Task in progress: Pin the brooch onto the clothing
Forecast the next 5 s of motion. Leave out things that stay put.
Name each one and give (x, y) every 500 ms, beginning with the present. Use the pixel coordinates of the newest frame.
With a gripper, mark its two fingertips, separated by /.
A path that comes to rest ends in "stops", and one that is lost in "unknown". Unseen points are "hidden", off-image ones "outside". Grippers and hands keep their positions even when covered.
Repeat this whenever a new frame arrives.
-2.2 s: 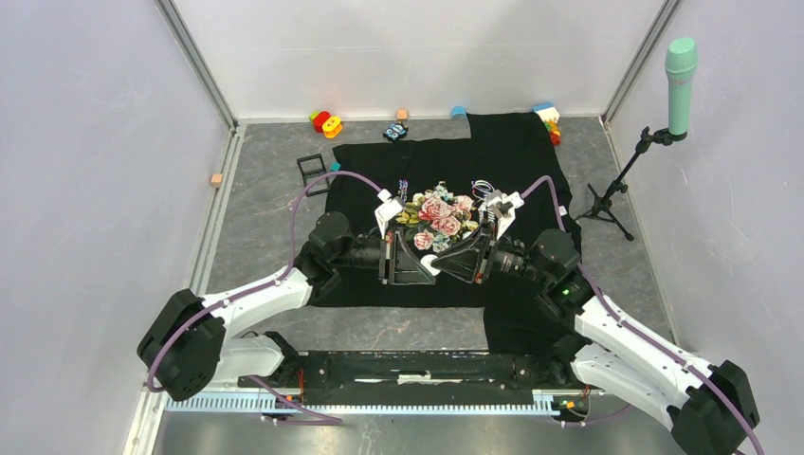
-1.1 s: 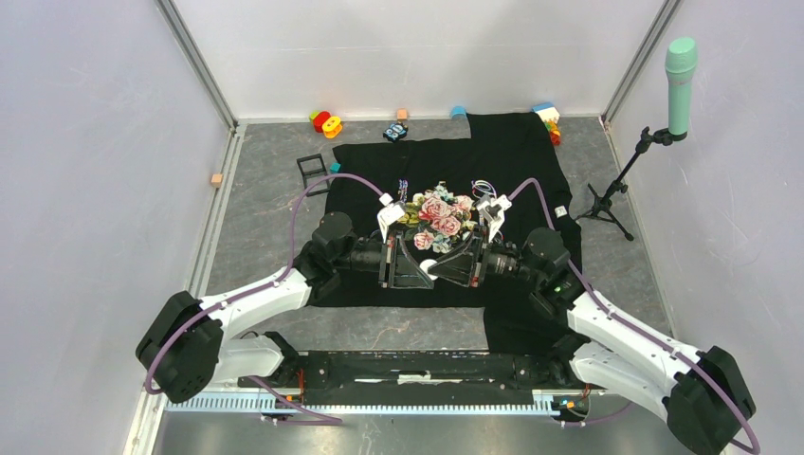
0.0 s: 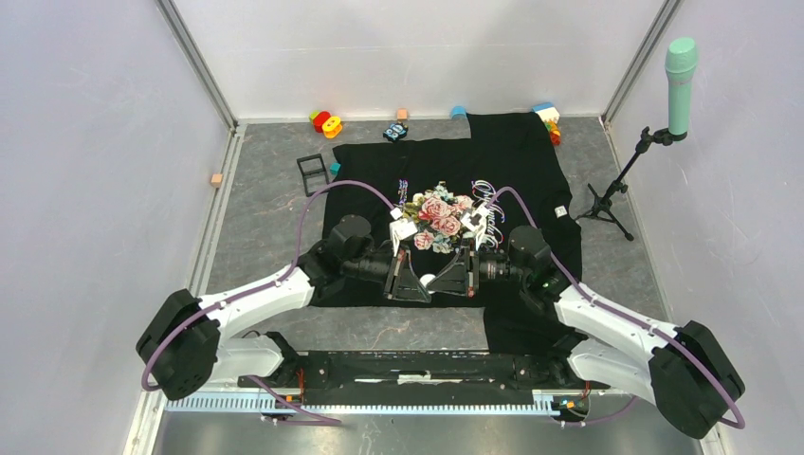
robot's left gripper: (432, 299)/(432, 299) (437, 300)/(437, 300) (438, 301)/(438, 301) (438, 301)/(438, 301) (438, 300)/(438, 303) (433, 278)/(436, 296) (435, 281)/(437, 288) (438, 281)/(439, 283) (438, 281)/(438, 281) (434, 281)/(434, 281) (432, 278)/(432, 278)
robot's right gripper: (427, 285)/(428, 284) (434, 290)/(436, 277) (440, 275)/(443, 261) (439, 278)/(440, 272) (439, 282)/(439, 282) (441, 275)/(441, 275) (440, 272)/(440, 272) (439, 270)/(439, 270) (438, 272)/(439, 269) (452, 246)/(469, 237) (497, 270)/(515, 265)

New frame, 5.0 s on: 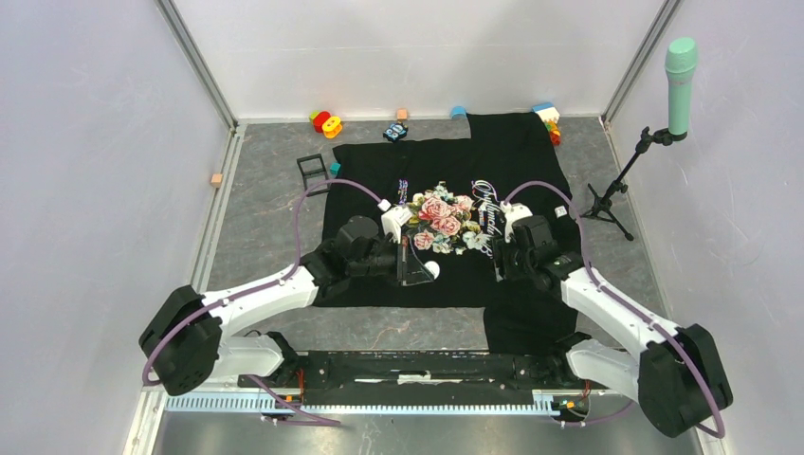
round white brooch: (430, 270) (423, 278) (423, 279) (423, 279) (422, 280) (422, 281) (422, 282) (423, 282) (436, 283) (472, 273) (481, 268)
robot's left gripper: (433, 277)/(433, 277) (426, 285)/(426, 285) (426, 286)/(426, 286) (426, 286)/(426, 286) (425, 287)/(425, 287) (425, 288)/(425, 288) (425, 288)/(425, 288) (425, 288)/(425, 288) (438, 290)/(438, 290) (476, 280)/(476, 280) (485, 274)/(485, 274)

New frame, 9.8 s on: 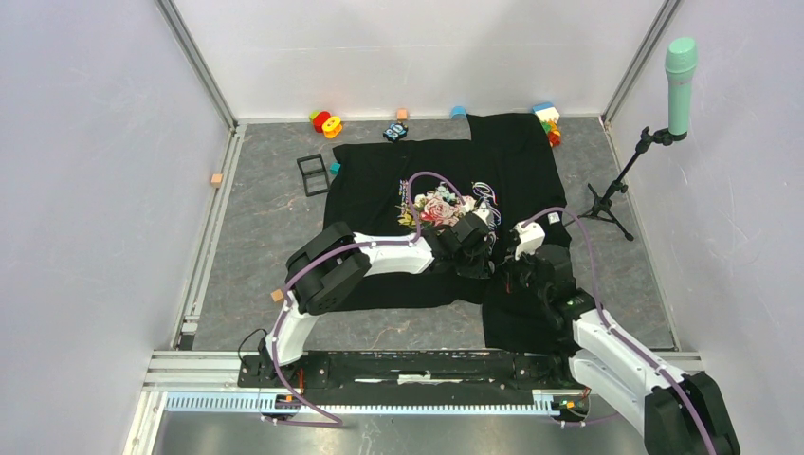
round white brooch: (489, 266) (488, 266) (487, 266) (485, 267) (484, 268) (482, 270) (468, 280) (456, 294) (454, 298) stops
black floral T-shirt: (455, 229) (455, 229) (455, 229) (455, 229) (455, 229) (454, 230) (449, 236) (444, 244) (443, 248) stops
robot's left gripper: (490, 275)/(490, 275) (489, 275)/(489, 275) (491, 276)/(491, 276) (491, 276)/(491, 276) (490, 278)/(490, 278) (488, 278)/(488, 278) (470, 284)/(470, 284) (458, 305)/(458, 305) (458, 308)/(458, 308) stops
robot's right gripper: (497, 266)/(497, 266) (493, 269)/(493, 269) (493, 276)/(493, 276) (493, 276)/(493, 276) (492, 277)/(492, 277) (488, 280)/(488, 280) (479, 276)/(491, 268) (463, 293)/(474, 277) (460, 305)/(467, 288) (460, 307)/(464, 295) (456, 313)/(460, 303)

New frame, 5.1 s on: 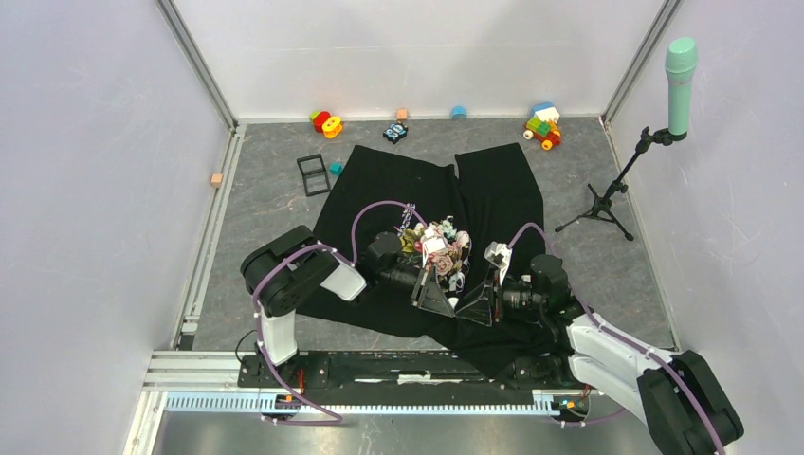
round white brooch: (452, 302) (451, 302) (452, 307) (452, 317) (452, 323) (452, 325) (452, 325) (452, 321) stops
robot's left gripper: (454, 313)/(454, 313) (454, 313)/(454, 313) (453, 319)/(453, 319) (453, 329)/(453, 329) (453, 335)/(453, 335) (453, 337)/(453, 337) (453, 338)/(453, 338) (453, 330)/(453, 330) stops
robot's right gripper: (456, 313)/(459, 303) (453, 310)/(455, 304) (453, 315)/(453, 312) (453, 323)/(453, 321) (452, 329)/(453, 328) (452, 331)/(453, 330) (452, 330)/(453, 326) (452, 319)/(454, 303) (455, 316)/(458, 297) (457, 324)/(458, 310) (455, 324)/(456, 314)

